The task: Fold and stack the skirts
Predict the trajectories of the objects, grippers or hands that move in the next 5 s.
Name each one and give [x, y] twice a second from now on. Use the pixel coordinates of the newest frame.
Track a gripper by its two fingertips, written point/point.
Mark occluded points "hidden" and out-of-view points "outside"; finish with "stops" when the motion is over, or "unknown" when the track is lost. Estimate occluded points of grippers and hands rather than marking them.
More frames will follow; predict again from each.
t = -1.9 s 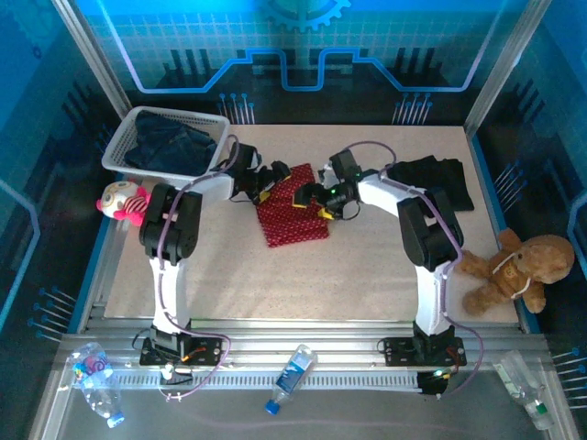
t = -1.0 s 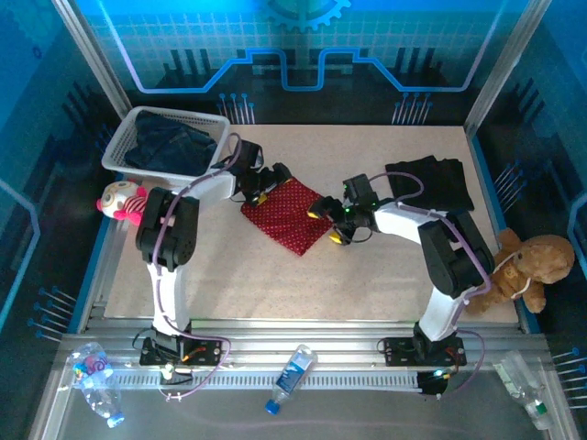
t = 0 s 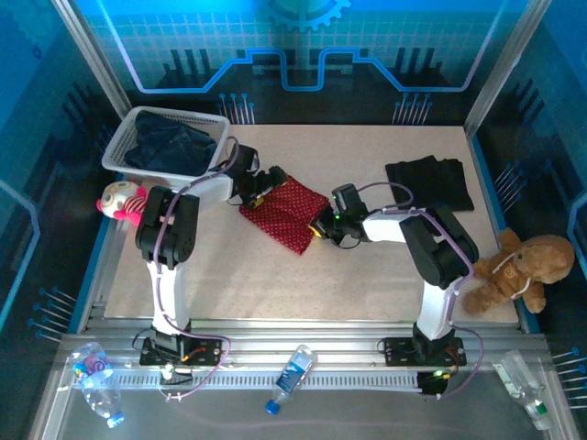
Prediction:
red polka-dot skirt: [286, 211] [320, 195] [365, 188] [407, 179] [422, 178] [422, 180] [434, 154] [431, 144] [423, 140] [413, 164] [410, 180]
robot's left gripper: [262, 201]/[283, 184] [256, 201]/[275, 181] [247, 201]/[266, 181] [244, 201]/[264, 180] [240, 206]/[261, 185] [237, 206]/[259, 185] stops
robot's right gripper: [312, 227]/[313, 228] [344, 199]/[345, 199] [388, 183]/[389, 183] [422, 163]/[423, 162] [444, 169]/[445, 169] [447, 172]/[448, 172] [450, 145]/[451, 145] [452, 147]/[453, 147] [437, 136]/[438, 135] [413, 139]/[414, 139] [430, 173]/[430, 173]

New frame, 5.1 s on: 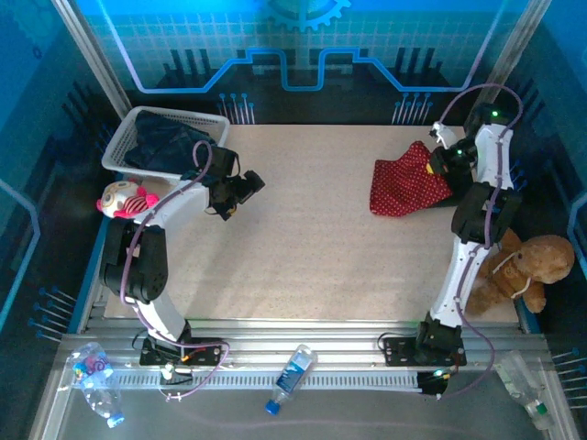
red polka-dot skirt: [410, 181] [432, 168] [427, 177] [410, 184] [389, 181] [386, 178] [396, 176] [403, 179] [410, 183] [420, 182] [425, 182]
black skirt: [437, 181] [436, 178] [433, 178] hidden [401, 183] [402, 183] [404, 182] [405, 181] hidden [421, 180] [425, 180]
robot's left gripper: [236, 209]/[258, 189] [237, 210]/[259, 190] [237, 210]/[259, 190] [234, 213]/[257, 193] [231, 216]/[253, 197] [230, 214]/[251, 193] [229, 215]/[250, 194] [227, 217]/[249, 196] [204, 186]/[226, 164] [173, 153]/[197, 134] [169, 148]/[190, 137]
robot's right gripper: [428, 169]/[429, 169] [445, 151]/[446, 150] [453, 164]/[455, 163] [435, 184]/[437, 184] [401, 173]/[403, 173] [394, 151]/[395, 150] [397, 143]/[398, 143] [423, 174]/[450, 174] [376, 172]/[406, 172] [401, 185]/[429, 184] [386, 132]/[421, 132]

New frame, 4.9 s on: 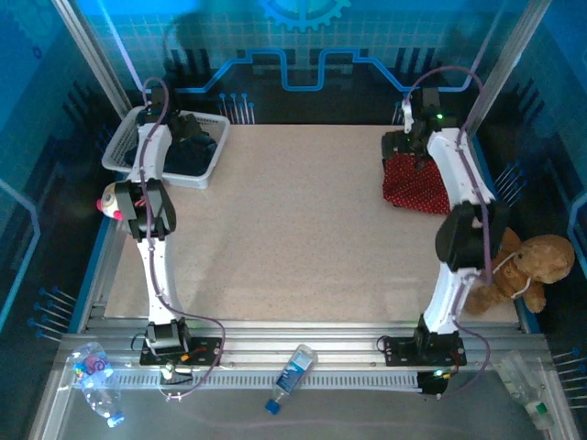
buttoned blue denim skirt: [171, 144] [173, 143] [177, 106] [211, 136] [245, 165] [258, 178] [261, 186] [272, 207] [277, 219] stops
robot's left gripper: [166, 144]/[191, 131] [178, 142]/[178, 142] [154, 55]/[155, 54] [196, 44]/[197, 44] [244, 84]/[244, 84] [247, 95]/[247, 95] [205, 101]/[206, 101] [317, 114]/[317, 114] [264, 145]/[288, 135] [238, 235]/[265, 223] [276, 246]/[283, 246]
robot's right gripper: [390, 151]/[422, 149] [368, 132]/[400, 139] [361, 133]/[389, 143] [347, 143]/[372, 144] [293, 184]/[309, 157] [269, 168]/[273, 161] [294, 160]/[295, 159] [293, 178]/[294, 178] [299, 169]/[326, 176] [340, 197]/[354, 185] [327, 201]/[329, 197]

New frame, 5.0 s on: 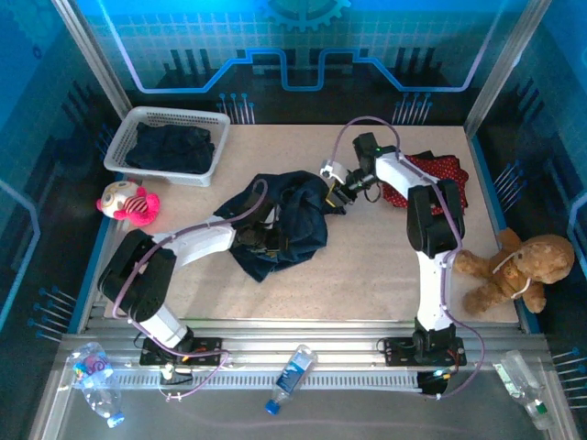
buttoned blue denim skirt: [276, 220] [288, 194] [297, 223] [297, 223] [297, 223] [297, 223] [300, 219] [313, 220] [324, 225] [324, 224] [322, 215]
robot's left gripper: [276, 246]/[283, 246] [241, 169]/[242, 169] [258, 159]/[284, 163] [222, 220]/[249, 207] [227, 232]/[248, 213] [226, 231]/[246, 211] [228, 229]/[249, 210] [244, 235]/[265, 224] [266, 235]/[276, 231] [270, 238]/[278, 234] [260, 215]/[260, 215]
robot's right gripper: [327, 201]/[328, 198] [364, 173]/[364, 173] [359, 209]/[374, 202] [375, 174]/[396, 180] [362, 199]/[375, 199] [356, 204]/[363, 205] [356, 195]/[356, 195] [383, 195]/[384, 195] [381, 199]/[382, 199] [382, 198]/[382, 198] [387, 182]/[388, 182]

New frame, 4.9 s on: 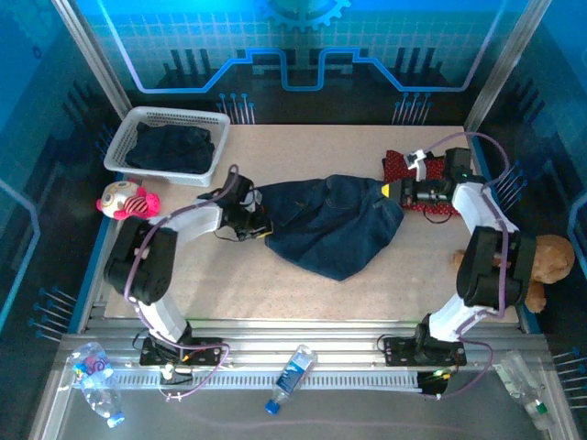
buttoned blue denim skirt: [323, 223] [320, 184] [299, 167] [284, 75] [289, 139] [293, 191] [292, 190] [292, 193] [292, 193] [292, 193] [295, 202]
robot's left gripper: [270, 232]/[270, 231] [202, 148]/[202, 147] [193, 87]/[194, 87] [183, 24]/[183, 24] [176, 217]/[199, 199] [217, 199]/[238, 180] [245, 222]/[265, 203] [228, 228]/[252, 208] [205, 246]/[226, 230] [227, 239]/[227, 239] [211, 269]/[220, 259]
robot's right gripper: [383, 190]/[383, 190] [411, 148]/[411, 148] [391, 106]/[392, 106] [380, 73]/[380, 72] [349, 219]/[361, 190] [345, 171]/[367, 175] [329, 178]/[351, 192] [342, 176]/[366, 185] [344, 215]/[359, 218] [352, 213]/[352, 213] [368, 244]/[378, 249]

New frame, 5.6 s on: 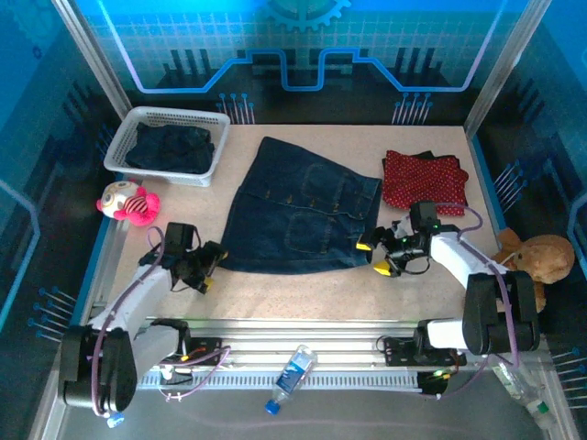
buttoned blue denim skirt: [299, 213] [299, 213] [299, 213] [298, 205] [296, 196] [292, 143] [288, 166] [285, 199] [286, 199] [288, 192] [290, 187]
robot's left gripper: [212, 280]/[225, 257] [221, 271]/[234, 251] [221, 271]/[232, 254] [222, 265]/[222, 265] [198, 191]/[198, 190] [202, 87]/[202, 86] [199, 159]/[199, 158] [198, 243]/[198, 242] [216, 157]/[217, 156] [224, 136]/[238, 128] [254, 169]/[279, 155]
robot's right gripper: [359, 246]/[373, 265] [354, 251]/[365, 266] [356, 255]/[363, 264] [360, 255]/[361, 256] [380, 197]/[381, 198] [382, 108]/[382, 109] [365, 167]/[366, 167] [352, 244]/[353, 245] [360, 196]/[361, 197] [363, 185]/[373, 198] [334, 178]/[353, 197]

